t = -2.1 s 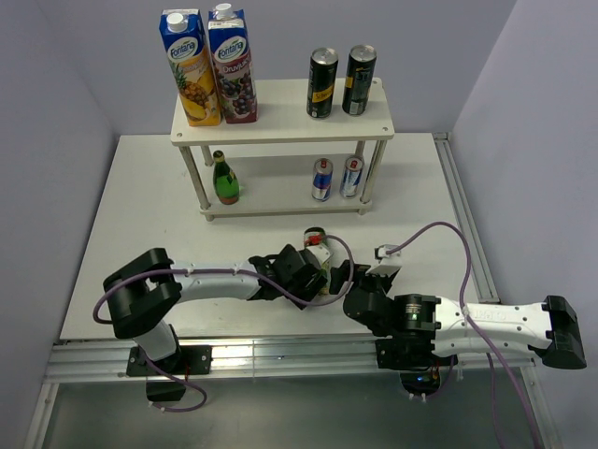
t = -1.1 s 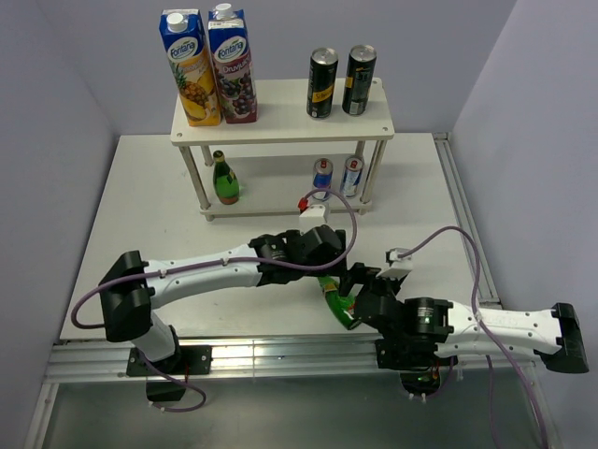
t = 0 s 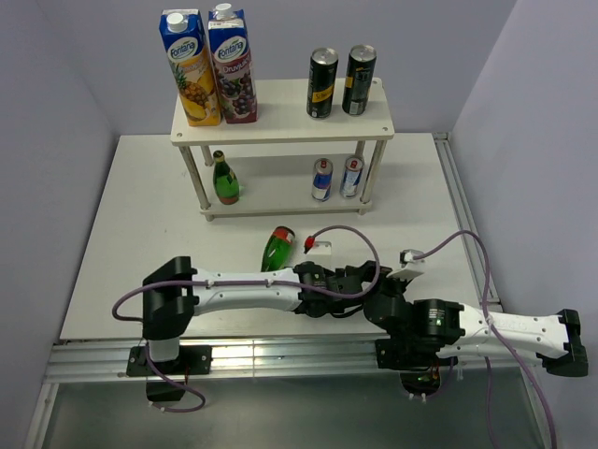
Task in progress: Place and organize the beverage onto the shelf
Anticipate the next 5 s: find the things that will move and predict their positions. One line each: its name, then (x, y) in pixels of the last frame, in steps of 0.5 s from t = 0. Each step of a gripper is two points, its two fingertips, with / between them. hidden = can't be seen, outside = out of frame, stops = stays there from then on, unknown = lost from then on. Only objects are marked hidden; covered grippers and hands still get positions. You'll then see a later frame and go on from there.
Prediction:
green glass bottle: (276, 256) (274, 245) (310, 244) (345, 240) (380, 236) (386, 237) (383, 236) (372, 234) hidden hidden (323, 258)
robot's left gripper: (293, 300)/(327, 301) (249, 277)/(281, 268) (265, 249)/(294, 239) (321, 234)/(352, 229) (367, 235)/(395, 232) (371, 244)/(400, 242) (367, 243)/(393, 241) (355, 247)/(381, 247) (313, 275)/(338, 278) (300, 277)/(330, 281) (291, 265)/(318, 273)
robot's right gripper: (347, 267)/(376, 272) (347, 267)/(376, 272) (347, 267)/(376, 272) (348, 267)/(377, 272) (373, 237)/(402, 252) (380, 243)/(409, 258) (380, 245)/(409, 259) (380, 246)/(408, 261) stops

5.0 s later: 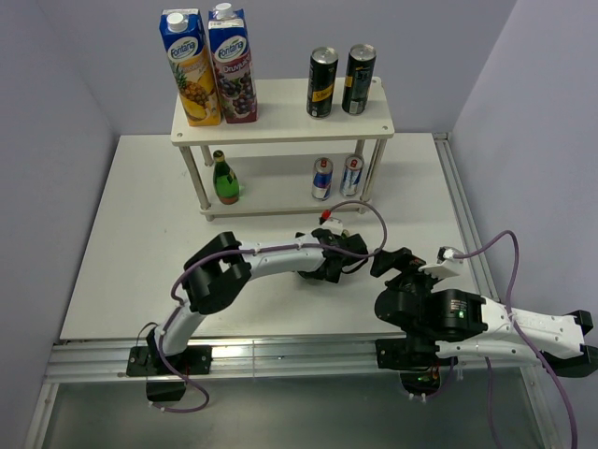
green glass bottle: (323, 258) (321, 256) (326, 254) (331, 247) (335, 245) (334, 244) (303, 262) (277, 233) (261, 204) (271, 200) (267, 179)
robot's left gripper: (291, 267)/(319, 274) (291, 265)/(318, 275) (294, 274)/(321, 287) (305, 251)/(331, 267) (311, 253)/(335, 269) (319, 249)/(340, 262) (298, 260)/(321, 269) (259, 253)/(286, 257) (247, 221)/(275, 223) (257, 212)/(279, 221) (257, 189)/(280, 194)

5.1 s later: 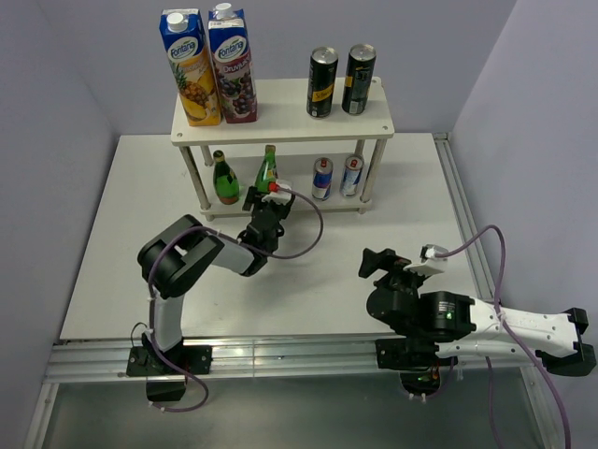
green glass bottle: (266, 177) (259, 166) (259, 171) (261, 182) (274, 218) (277, 218) (296, 275) (303, 279) (305, 268) (303, 266) (305, 263)
robot's left gripper: (254, 186)/(278, 190) (250, 171)/(273, 172) (249, 184)/(272, 182) (251, 194)/(275, 193) (260, 227)/(282, 235) (270, 219)/(297, 230) (284, 284)/(300, 304) (292, 289)/(307, 308) (296, 276)/(312, 297) (296, 271)/(312, 292) (299, 269)/(316, 289)
robot's right gripper: (366, 250)/(396, 260) (360, 252)/(391, 260) (361, 251)/(392, 260) (363, 251)/(393, 260) (359, 251)/(390, 259) (336, 256)/(362, 250) (328, 262)/(350, 240) (315, 256)/(340, 237) (311, 235)/(335, 228) (305, 225)/(310, 223) (306, 224)/(313, 222)

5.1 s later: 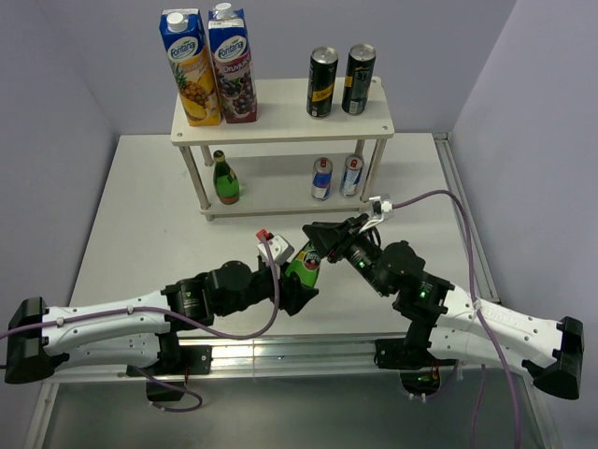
green glass bottle: (306, 263) (299, 249) (271, 212) (259, 189) (247, 181) (252, 180) (258, 175) stops
robot's left gripper: (298, 267)/(317, 288) (283, 244)/(312, 261) (224, 246)/(258, 246) (204, 258)/(237, 252) (201, 260)/(233, 253) (201, 260)/(233, 254) (202, 260)/(233, 254) (202, 260)/(233, 254) (201, 259)/(232, 253) (200, 260)/(231, 253) (193, 227)/(226, 220)
robot's right gripper: (305, 225)/(312, 223) (298, 233)/(308, 230) (262, 185)/(273, 182) (252, 165)/(262, 162) (238, 157)/(249, 154) (249, 154)/(259, 152) (252, 148)/(262, 147) (240, 149)/(273, 144) (246, 160)/(279, 155) (256, 200)/(292, 194) (355, 198)/(391, 198)

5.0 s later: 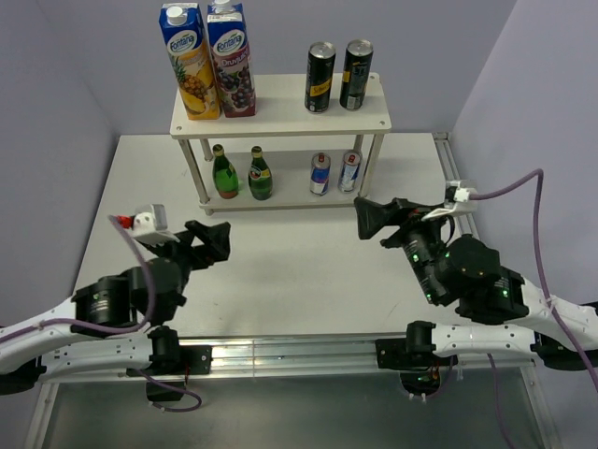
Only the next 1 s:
robot's left gripper: (195, 230)/(228, 224) (176, 220)/(210, 219) (168, 228)/(199, 226)
robot's right gripper: (352, 198)/(388, 198) (359, 216)/(394, 211) (355, 220)/(391, 213)

